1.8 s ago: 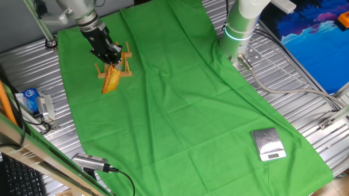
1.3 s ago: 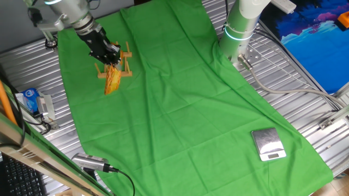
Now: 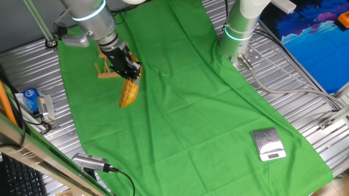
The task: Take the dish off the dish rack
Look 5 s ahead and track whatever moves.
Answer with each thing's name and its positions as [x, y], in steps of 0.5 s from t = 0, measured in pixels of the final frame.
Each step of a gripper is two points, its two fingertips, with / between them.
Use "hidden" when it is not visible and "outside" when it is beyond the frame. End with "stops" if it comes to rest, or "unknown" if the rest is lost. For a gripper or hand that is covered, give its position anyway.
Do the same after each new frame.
oval wicker dish: [131, 81] [132, 82] [131, 85] [134, 91] [128, 102] [131, 106] [131, 109] stops
gripper: [136, 83]/[135, 82] [137, 84]/[136, 84] [137, 84]/[135, 84] [141, 92]/[139, 92] [136, 101]/[134, 101] [138, 106]/[137, 106] [138, 111]/[136, 110] [137, 113]/[136, 112] [137, 113]/[136, 113] [137, 114]/[136, 114] [136, 116]/[135, 116]

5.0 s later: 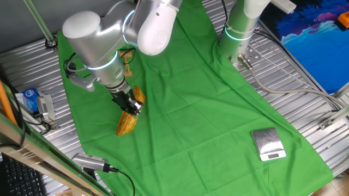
oval wicker dish: [131, 111] [131, 112] [131, 112] [131, 113] [130, 116] [129, 116] [128, 116] [131, 117] [140, 119] stops
gripper: [136, 116]/[135, 116] [136, 117]/[135, 116] [137, 117]/[136, 117] [137, 117]/[136, 117] [137, 117]/[135, 117] [139, 118]/[135, 116] [139, 117]/[135, 116] [140, 116]/[134, 113] [143, 111]/[134, 108] [137, 99]/[133, 98] [134, 89]/[134, 89]

